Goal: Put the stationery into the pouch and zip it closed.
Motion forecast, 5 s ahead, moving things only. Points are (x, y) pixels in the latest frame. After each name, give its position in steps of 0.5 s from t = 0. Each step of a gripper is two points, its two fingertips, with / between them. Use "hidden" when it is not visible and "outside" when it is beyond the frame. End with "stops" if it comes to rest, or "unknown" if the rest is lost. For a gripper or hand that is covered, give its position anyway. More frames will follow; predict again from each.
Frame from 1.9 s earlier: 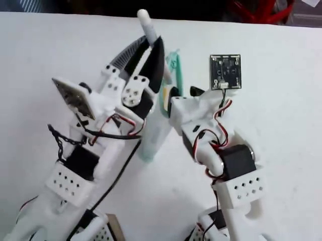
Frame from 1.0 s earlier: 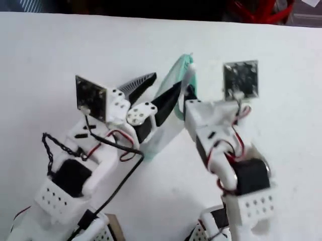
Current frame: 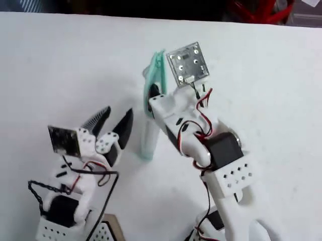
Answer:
translucent zipper pouch with teal trim: (153, 105) (162, 111) (171, 122) (170, 123) (170, 125) (170, 126) stops
white and lavender pen: hidden hidden (167, 123) (168, 124) (169, 126) (170, 127) stops
left gripper: (110, 106)/(132, 107) (107, 101)/(128, 102) (93, 95)/(111, 94) (85, 101)/(100, 100) (78, 107)/(89, 107) (75, 122)/(83, 122) (84, 161)/(93, 161) stops
right gripper: (153, 84)/(166, 83) (181, 94)/(192, 94) (223, 126)/(231, 123) (220, 129)/(228, 126) (216, 132)/(224, 129) (213, 139)/(221, 137) (209, 160)/(218, 156) (209, 163)/(218, 159) stops

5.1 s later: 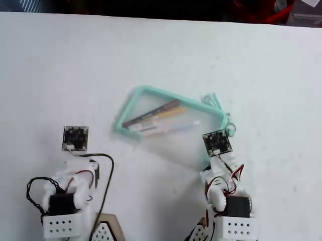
green and white glue stick: hidden hidden hidden hidden hidden hidden (249, 129) (242, 131) (236, 133) stops
right gripper: (209, 165)/(218, 161) (209, 165)/(218, 161) (209, 165)/(218, 161) (209, 165)/(218, 161) (209, 165)/(218, 161) (209, 165)/(218, 161) (209, 165)/(218, 161) (209, 165)/(218, 161) (209, 165)/(218, 161) (207, 166)/(216, 161) (202, 167)/(211, 162)

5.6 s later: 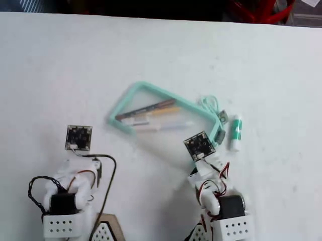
left gripper: (87, 159)/(96, 159) (73, 152)/(82, 152) (78, 123)/(87, 124) (102, 121)/(112, 123) (113, 123)/(123, 125) stops
right gripper: (196, 168)/(205, 163) (196, 160)/(206, 156) (212, 137)/(223, 134) (221, 139)/(234, 137) (220, 135)/(235, 134) (216, 130)/(230, 130) (211, 125)/(225, 126) (206, 121)/(220, 123) (212, 124)/(227, 126) (217, 128)/(233, 130) (216, 130)/(231, 132)

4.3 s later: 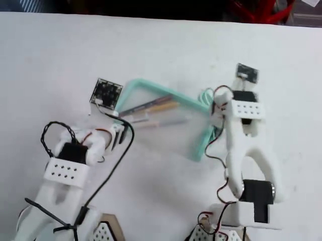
translucent zipper pouch with teal trim: (164, 120) (164, 120) (164, 120) (164, 120) (163, 119) (163, 116) (157, 112) (164, 113) (168, 114) (172, 116) (163, 104)
dark brown pen: (144, 106) (144, 106) (144, 106) (144, 106) (144, 106) (142, 104) (139, 102) hidden hidden hidden hidden
orange and white marker: (150, 111) (150, 111) (150, 111) (150, 111) (150, 111) (149, 108) (146, 106) hidden hidden hidden hidden
left gripper: (115, 125)/(125, 127) (115, 125)/(125, 127) (115, 125)/(125, 127) (115, 125)/(125, 127) (115, 125)/(129, 128) (115, 125)/(136, 131) (115, 129)/(147, 151) (127, 121)/(160, 148) (143, 110)/(172, 136) (158, 99)/(183, 125) (159, 94)/(168, 102)
right gripper: (216, 128)/(232, 129) (217, 128)/(234, 131) (215, 130)/(230, 132) (214, 132)/(226, 133) (216, 130)/(225, 132) (217, 111)/(224, 113) (214, 95)/(223, 96) (209, 88)/(218, 87) (205, 85)/(214, 84) (201, 83)/(210, 82) (197, 71)/(206, 70)

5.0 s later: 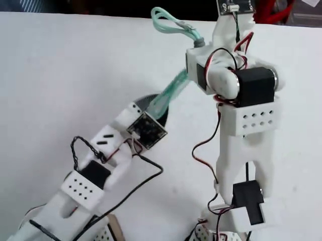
green and white glue stick: (245, 134) hidden hidden (245, 134) (249, 124) (262, 100) (212, 76) (152, 58) hidden hidden hidden
left gripper: (159, 94)/(168, 102) (155, 99)/(166, 101) (152, 99)/(163, 101) (148, 99)/(166, 105) (143, 100)/(171, 112) (143, 100)/(171, 112) (141, 101)/(169, 114) (139, 103)/(167, 115) (140, 103)/(168, 114) (141, 103)/(168, 112) (144, 103)/(166, 110)
right gripper: (197, 71)/(206, 70) (207, 64)/(217, 63) (231, 78)/(253, 81) (250, 109)/(273, 115) (244, 115)/(263, 120) (256, 92)/(269, 95) (203, 70)/(219, 70) (142, 55)/(159, 52) (157, 63)/(180, 57) (171, 72)/(199, 64) (184, 81)/(207, 73)

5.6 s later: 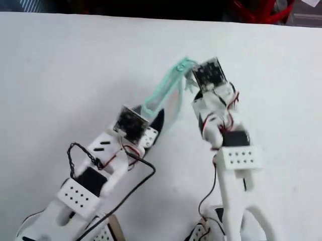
translucent zipper pouch with teal trim: (160, 103) (164, 103) (167, 102) (167, 103) (167, 103) (166, 103) (164, 104) (162, 104) (156, 101) (151, 99) (151, 99)
left gripper: (147, 104)/(164, 108) (149, 104)/(164, 109) (150, 105)/(165, 110) (151, 106)/(167, 111) (153, 106)/(168, 112) (153, 106)/(168, 111) (150, 105)/(166, 110) (148, 104)/(164, 109) (143, 102)/(158, 106) (139, 100)/(154, 103) (139, 100)/(154, 103)
right gripper: (199, 92)/(217, 85) (197, 85)/(214, 81) (195, 78)/(211, 77) (194, 76)/(207, 75) (193, 76)/(204, 74) (187, 87)/(196, 84) (172, 115)/(181, 111) (157, 143)/(167, 138) (164, 141)/(179, 131) (185, 127)/(206, 115) (229, 85)/(260, 83)

